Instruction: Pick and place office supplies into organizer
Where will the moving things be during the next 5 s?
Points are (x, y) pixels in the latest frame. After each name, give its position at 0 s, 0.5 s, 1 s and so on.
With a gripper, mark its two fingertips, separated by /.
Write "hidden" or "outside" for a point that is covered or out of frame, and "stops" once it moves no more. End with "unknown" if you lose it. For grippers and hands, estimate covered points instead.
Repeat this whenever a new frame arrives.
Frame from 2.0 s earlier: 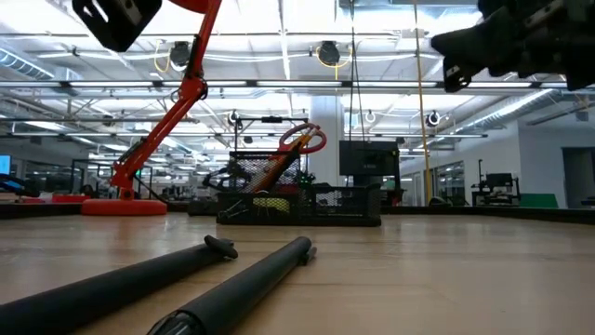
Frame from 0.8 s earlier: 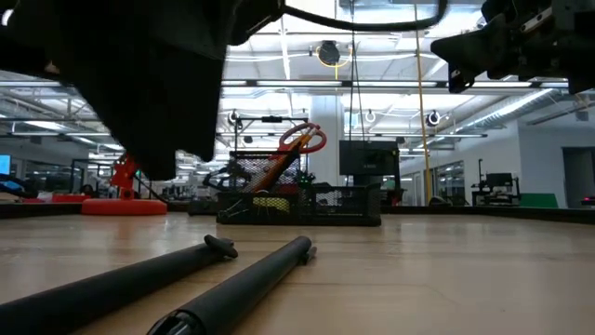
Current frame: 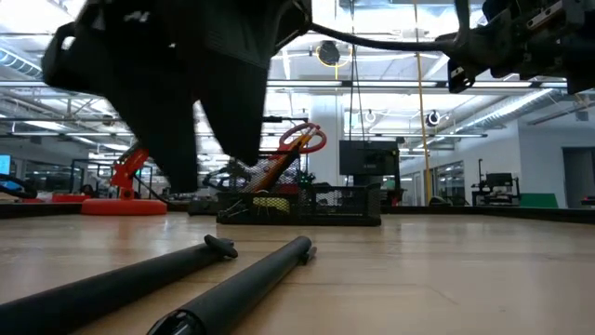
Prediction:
black pen: (116, 285) (116, 285) (89, 282) (61, 278) (22, 262) (23, 260) (62, 251) (137, 240) (213, 181) (293, 50) (282, 40)
robot's left gripper: (192, 192)/(241, 168) (132, 251)/(215, 242) (77, 328)/outside (21, 307)/outside outside outside outside outside (268, 155)/(268, 155) (315, 49)/(315, 49) (311, 11)/(311, 10)

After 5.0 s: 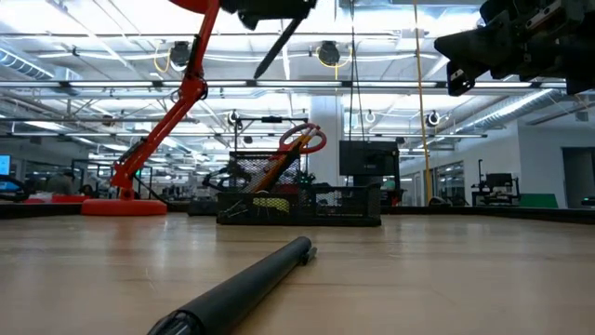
black pen: (282, 40) (278, 69) (275, 98) (271, 127) (270, 143) (268, 173) (274, 173) stops
robot's left gripper: (311, 11)/(311, 10) (295, 25)/(295, 23) (297, 84)/(297, 83) (285, 111)/(285, 110) (285, 128)/(285, 127) (287, 152)/(286, 152) (288, 143)/(288, 138) (254, 72)/(254, 63) (226, 12)/outside (344, 34)/(346, 31) (320, 115)/(330, 108)
robot's right gripper: (435, 43)/(435, 43) (432, 48)/(432, 48) (431, 35)/(431, 35) (431, 30)/(431, 30) (426, 36)/(426, 36) (425, 37)/(425, 37) (425, 37)/(425, 37) (425, 40)/(425, 40) (425, 40)/(425, 40) (426, 34)/(426, 34) (426, 33)/(426, 33)

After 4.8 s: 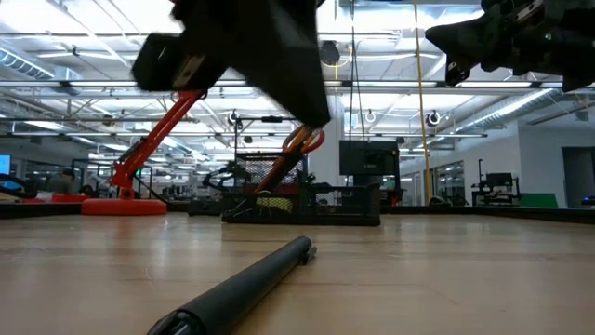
black pen: (238, 289) (238, 289) (238, 289) (236, 290) (213, 261) (305, 204) (299, 9) hidden hidden (329, 46) (283, 55)
robot's left gripper: (319, 126)/(322, 124) (270, 182)/(315, 157) (282, 220)/(337, 202) (252, 308)/(283, 314) (245, 314)/(245, 315) (392, 213)/(393, 213) outside outside outside (355, 26)/(355, 26) (300, 40)/(300, 40)
robot's right gripper: (426, 34)/(426, 34) (434, 25)/(434, 25) (435, 24)/(435, 24) (435, 24)/(435, 24) (434, 24)/(434, 24) (435, 24)/(435, 24) (437, 22)/(437, 22) (438, 23)/(438, 23) (437, 29)/(437, 29) (437, 29)/(437, 29) (437, 20)/(437, 20)

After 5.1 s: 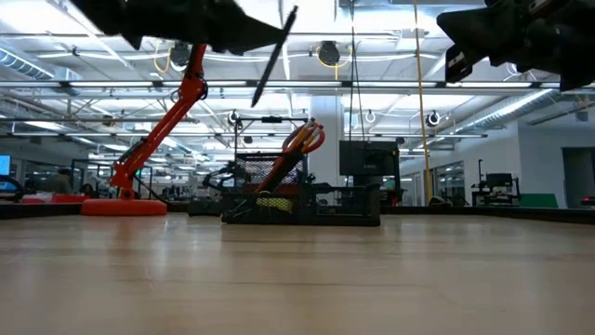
black pen: (274, 57) (278, 100) (279, 124) (279, 149) (280, 170) stops
robot's left gripper: (289, 34)/(288, 34) (288, 77)/(288, 77) (297, 128)/(297, 127) (297, 142)/(297, 141) (295, 146)/(295, 144) (271, 79)/(265, 72) (172, 37)/(171, 37) (148, 43)/(148, 43) (197, 113)/(194, 112) (182, 125)/(178, 124) (158, 130)/(152, 128)
robot's right gripper: (437, 19)/(437, 19) (429, 27)/(429, 27) (429, 27)/(429, 27) (429, 33)/(429, 33) (429, 31)/(429, 31) (429, 38)/(429, 38) (424, 61)/(424, 61) (424, 93)/(424, 93) (420, 39)/(416, 40) outside outside

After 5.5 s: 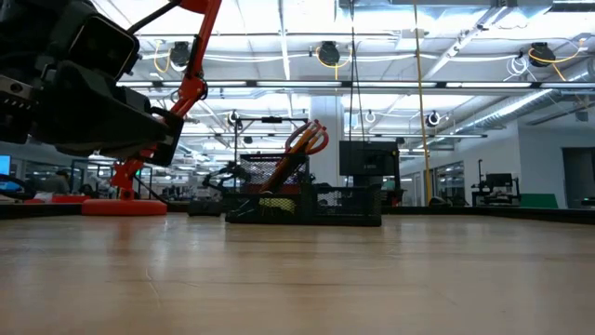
pink sticky note pad: hidden hidden hidden hidden (577, 223) (545, 141) (449, 89) (360, 97) (344, 131) (345, 163) (342, 182)
robot's left gripper: (159, 132)/(154, 130) (147, 148)/(142, 146) (152, 149)/(147, 147) (145, 149)/(139, 147) (135, 149)/(129, 147) (132, 157)/(126, 155) (131, 159)/(125, 158) (129, 165)/(123, 164) (112, 166)/(105, 165) (107, 166)/(100, 165) (107, 166)/(100, 165)
robot's right gripper: outside outside outside outside outside (583, 78)/(583, 78) (457, 16)/(457, 16) (353, 80)/(353, 80) (322, 114)/(322, 114) (341, 153)/(341, 153) (332, 184)/(332, 184)

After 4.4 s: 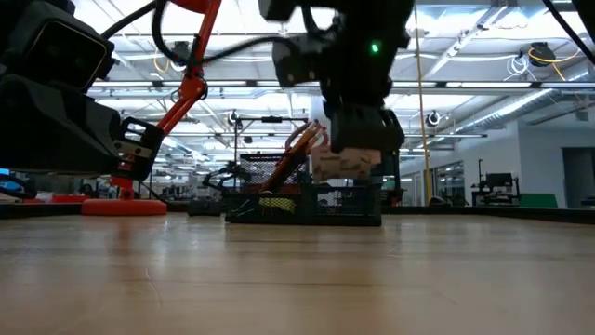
pink sticky note pad: (346, 159) (342, 177) (341, 203) (339, 212) stops
robot's left gripper: (107, 166)/(100, 165) (107, 166)/(100, 165) (106, 166)/(99, 165) (100, 165)/(92, 164) (121, 162)/(115, 161) (184, 120)/(183, 120) outside outside (166, 30)/(166, 30) (170, 56)/(170, 56) (151, 83)/(151, 83)
robot's right gripper: (338, 145)/(338, 145) (332, 175)/(332, 175) (341, 212)/(341, 212) (342, 224)/(341, 217) (324, 159)/(327, 152) (255, 64)/(255, 65) outside outside (453, 24)/(453, 24) (448, 47)/(448, 47) (455, 66)/(455, 66)

